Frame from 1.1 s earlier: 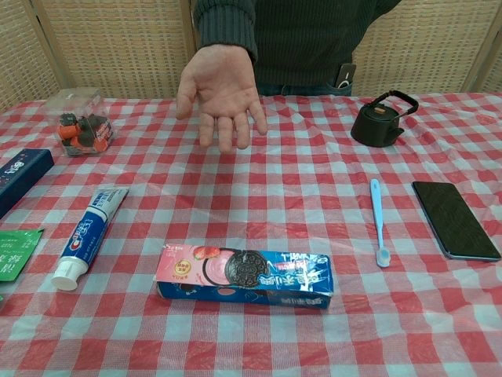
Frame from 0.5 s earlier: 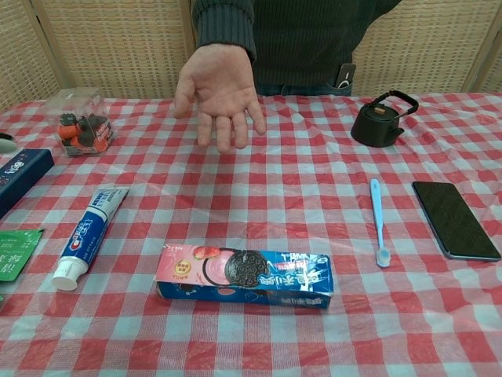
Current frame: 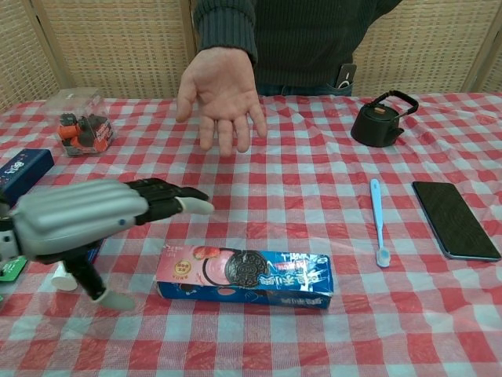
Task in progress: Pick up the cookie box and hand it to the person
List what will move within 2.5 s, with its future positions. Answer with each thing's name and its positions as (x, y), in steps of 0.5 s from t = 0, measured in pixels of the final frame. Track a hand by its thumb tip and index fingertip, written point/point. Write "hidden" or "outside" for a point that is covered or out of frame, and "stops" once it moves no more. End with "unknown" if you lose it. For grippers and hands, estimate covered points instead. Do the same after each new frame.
blue and pink Oreo cookie box: (245, 276) (244, 279) (209, 255) (161, 110) (188, 86) (201, 94)
five-fingered robot hand (left): (133, 304)/(213, 209) (209, 297)/(254, 244) (194, 275)/(231, 227) (146, 138)/(172, 77) (180, 111)/(201, 57) (183, 70)/(199, 12)
human hand (right): (181, 121)/(206, 149) (182, 122)/(206, 150) (183, 122)/(208, 150) (181, 124)/(204, 151) (177, 111)/(192, 143) (177, 96)/(191, 134)

